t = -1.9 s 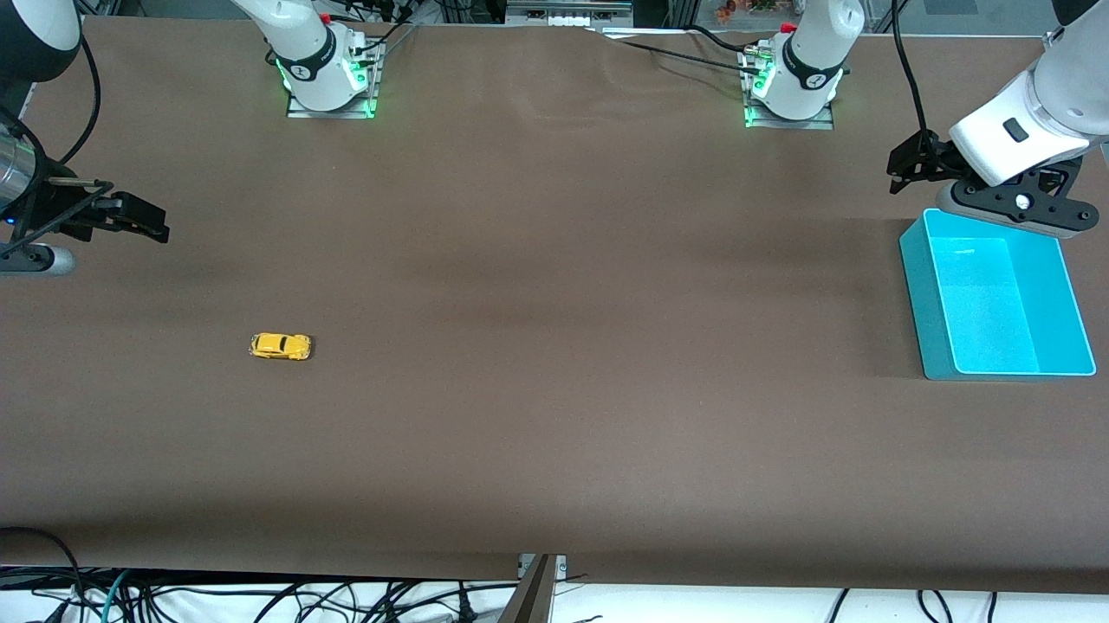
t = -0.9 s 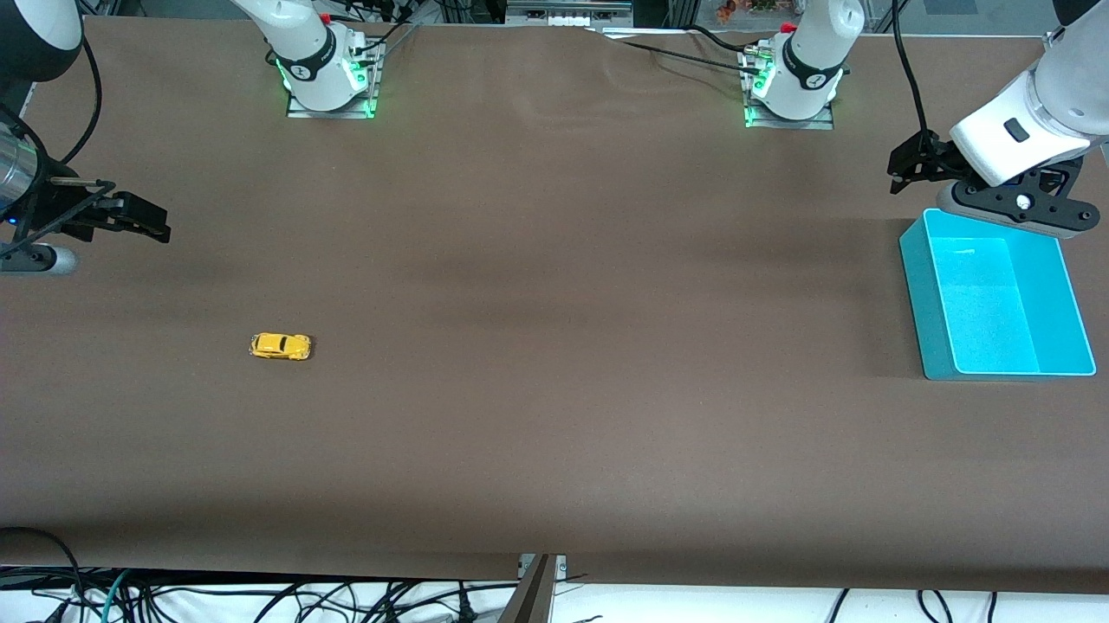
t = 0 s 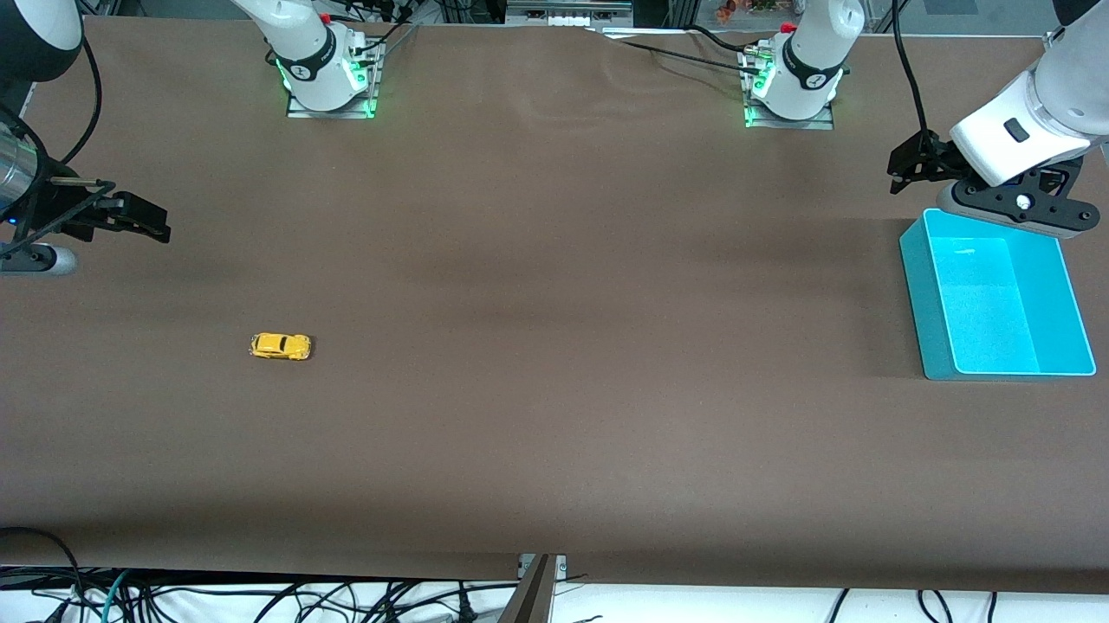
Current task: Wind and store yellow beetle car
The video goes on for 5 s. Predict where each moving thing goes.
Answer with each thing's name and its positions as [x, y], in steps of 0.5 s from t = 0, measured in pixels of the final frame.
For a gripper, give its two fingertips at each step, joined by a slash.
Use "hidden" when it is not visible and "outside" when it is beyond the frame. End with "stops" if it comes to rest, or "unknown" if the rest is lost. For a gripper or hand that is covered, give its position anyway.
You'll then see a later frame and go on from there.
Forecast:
robot's right gripper: [94, 234]/[164, 235] [95, 234]/[164, 235] [98, 236]/[167, 237] [112, 245]/[179, 246] [129, 261]/[194, 255] [180, 321]/[230, 288] [223, 357]/[251, 311] [251, 364]/[270, 318] [253, 367]/[267, 323] [261, 368]/[274, 325] [268, 367]/[278, 329]

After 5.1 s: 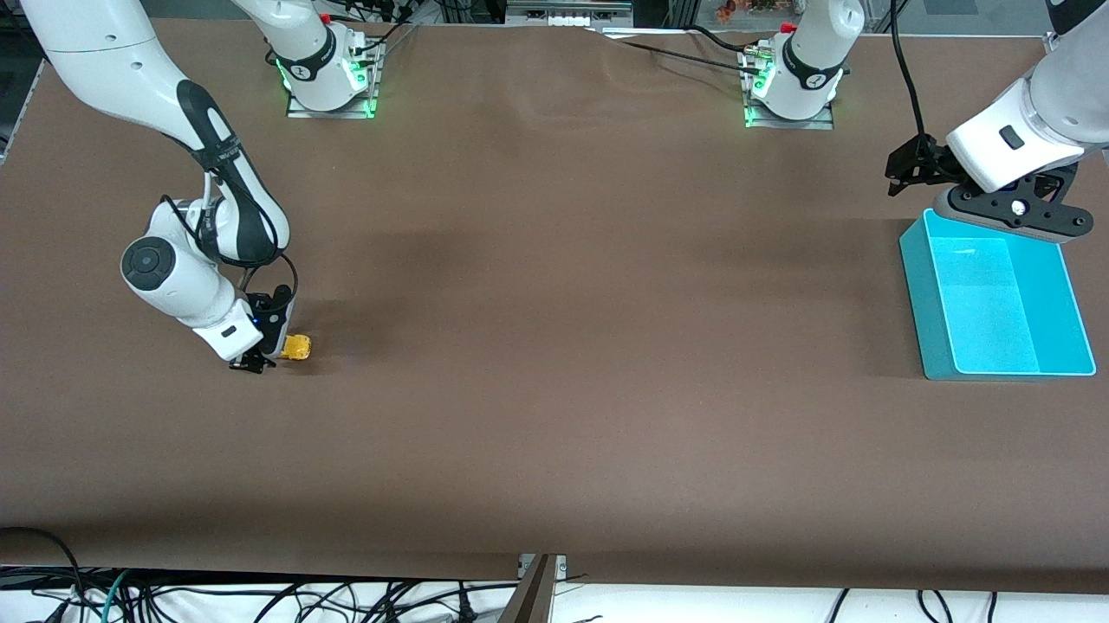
yellow beetle toy car: [281, 346] [280, 348] [279, 350] [279, 351] [277, 351] [268, 351] [252, 350] [235, 348] [227, 345] [236, 345] [330, 346]
robot's right gripper: [269, 365]/[278, 333] [269, 364]/[277, 335] [269, 365]/[278, 334] [271, 360]/[277, 340] [271, 360]/[276, 340] [260, 359]/[266, 340] [243, 357]/[248, 338] [226, 355]/[232, 336] [212, 353]/[217, 334] [217, 364]/[226, 333] [186, 388]/[203, 337]

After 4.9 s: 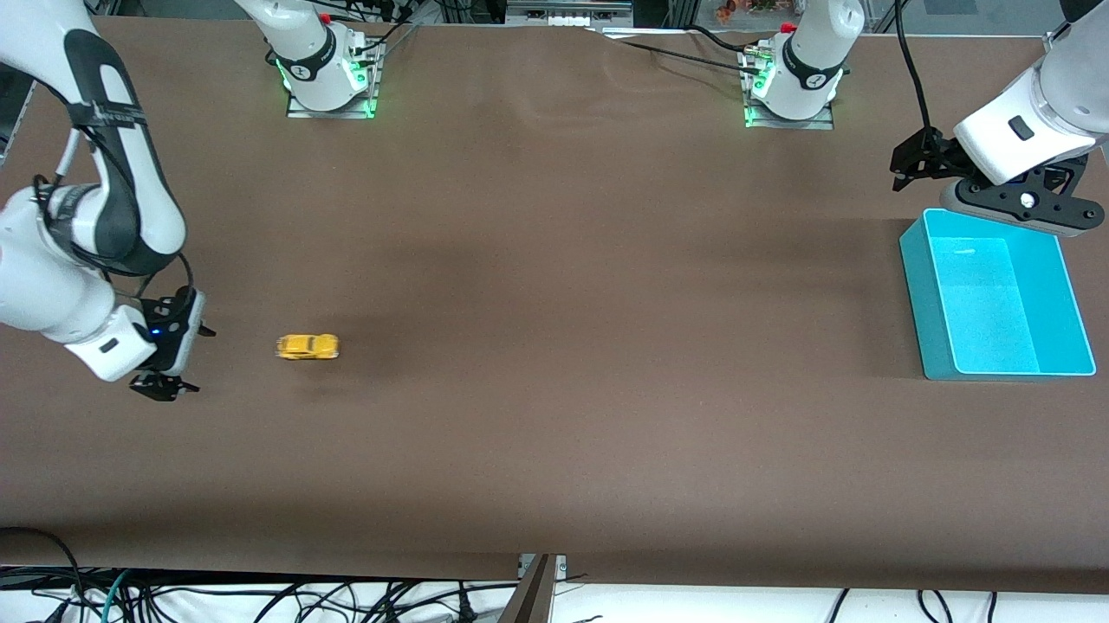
yellow beetle toy car: [308, 346] [461, 346] [505, 346] [549, 346] [593, 346] stops
robot's left gripper: [899, 183]/[972, 200] [899, 183]/[972, 200] [899, 183]/[973, 200] [899, 183]/[973, 200] [868, 173]/[939, 196] [735, 192]/[789, 223] [646, 245]/[689, 279] [579, 280]/[608, 318] [574, 299]/[588, 341] [578, 309]/[588, 351] [587, 320]/[598, 362]
robot's right gripper: [193, 387]/[209, 337] [174, 384]/[198, 332] [166, 355]/[206, 308] [134, 297]/[191, 268] [144, 271]/[206, 261] [129, 261]/[194, 253] [96, 247]/[167, 239] [93, 237]/[164, 235] stops

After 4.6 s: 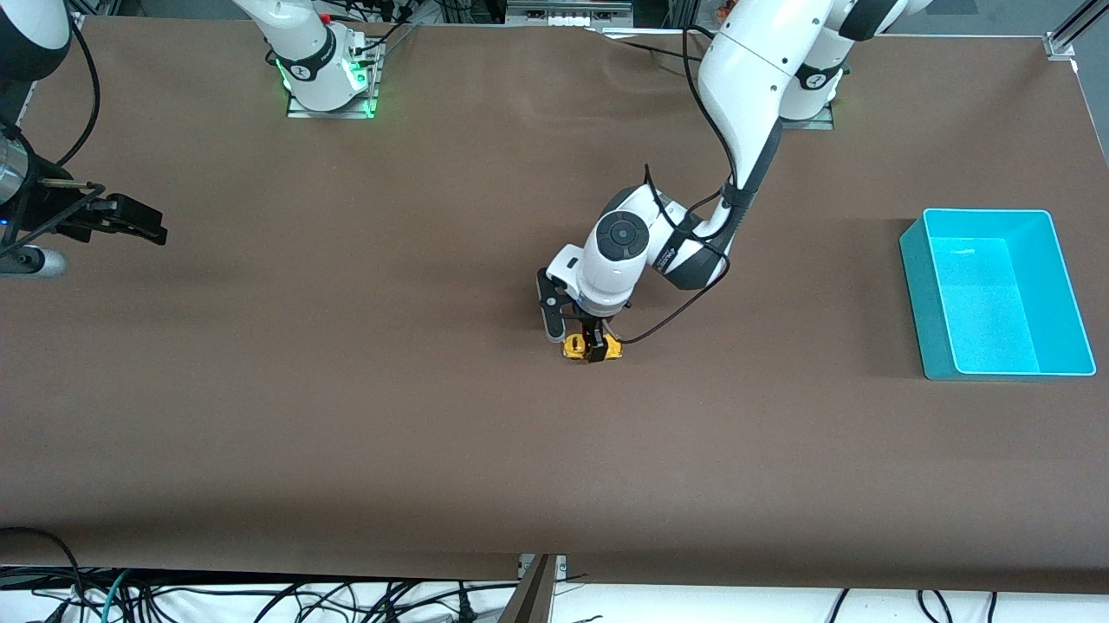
yellow beetle toy car: [593, 346] [593, 346] [593, 346] [639, 334] [684, 322] [850, 283] [950, 251] [980, 250] [962, 262] [957, 265] [953, 267]
robot's left gripper: [579, 311]/[589, 352] [588, 321]/[599, 362] [587, 323]/[597, 363] [595, 343]/[601, 363] [690, 307]/[699, 331] [860, 272]/[865, 296] [962, 238]/[965, 261] [985, 243]/[985, 265] [961, 255]/[961, 282] [953, 252]/[958, 295] [968, 261]/[978, 309]

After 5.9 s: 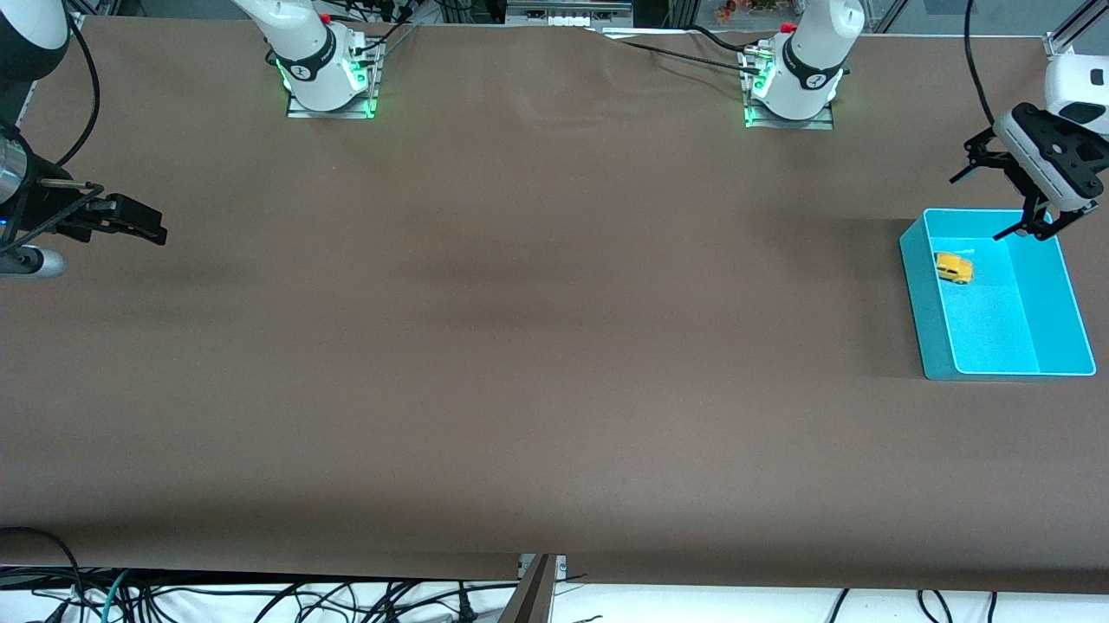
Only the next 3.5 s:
robot's left gripper: [957, 184]/[998, 235] [924, 163]/[980, 203] [865, 171]/[933, 184] [882, 206]/[950, 206] [877, 208]/[944, 206] [894, 208]/[963, 211] [908, 207]/[976, 210] [908, 207]/[976, 210]

